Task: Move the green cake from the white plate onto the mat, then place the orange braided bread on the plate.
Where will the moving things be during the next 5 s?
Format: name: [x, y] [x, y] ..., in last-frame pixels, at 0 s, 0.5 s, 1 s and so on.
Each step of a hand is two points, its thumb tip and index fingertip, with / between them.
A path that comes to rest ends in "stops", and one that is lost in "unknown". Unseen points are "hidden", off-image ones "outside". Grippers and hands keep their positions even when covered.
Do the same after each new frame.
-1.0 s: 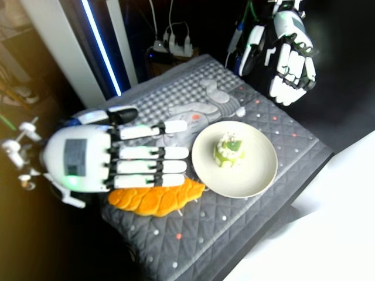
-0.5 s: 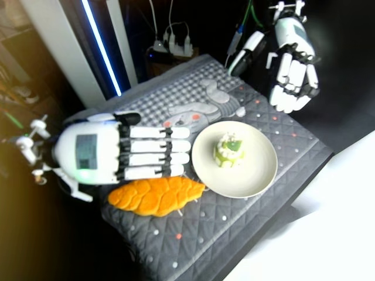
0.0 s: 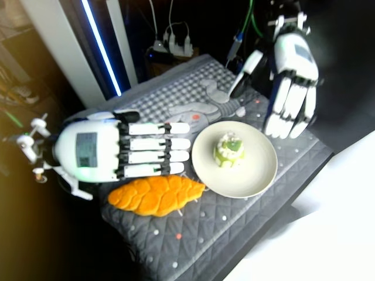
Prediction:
green cake: [229, 151] [229, 151] [233, 146] [238, 140] [237, 132] [211, 115] [186, 97] [185, 99] [184, 101] stops
left robot hand: [139, 116]/[189, 128] [136, 110]/[189, 120] [137, 107]/[190, 118] [137, 103]/[190, 117] [138, 100]/[190, 116] [138, 97]/[191, 119] [139, 94]/[191, 122] [140, 102]/[192, 128] [142, 111]/[193, 134] [144, 120]/[193, 140] [145, 134]/[193, 162]
right robot hand: [231, 97]/[268, 133] [212, 114]/[237, 161] [219, 118]/[243, 156] [225, 123]/[250, 151] [226, 123]/[249, 143] [202, 106]/[215, 123] [178, 89]/[181, 102] [186, 76]/[193, 97] [194, 64]/[204, 92] [202, 52]/[216, 87] [212, 47]/[231, 65]

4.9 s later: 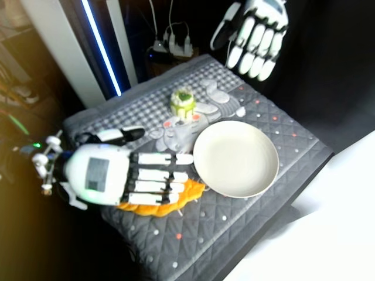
orange braided bread: [156, 196] [159, 196] [161, 206] [154, 205] [148, 203] [164, 182] [180, 162] [196, 141] [214, 144] [230, 141] [237, 133]
left robot hand: [144, 132]/[193, 159] [149, 144]/[196, 176] [152, 170]/[201, 193] [146, 182]/[189, 202] [139, 194]/[178, 211] [165, 168]/[198, 184] [190, 141]/[218, 157] [216, 115]/[238, 130] [234, 124]/[257, 136] [247, 126]/[274, 137] [251, 123]/[284, 133]
right robot hand: [212, 48]/[230, 67] [210, 43]/[236, 56] [217, 47]/[240, 55] [214, 46]/[234, 59] [211, 45]/[229, 64] [203, 45]/[218, 67] [196, 45]/[208, 70] [188, 44]/[198, 73] [182, 49]/[185, 75] [178, 51]/[177, 76] [178, 50]/[176, 74]

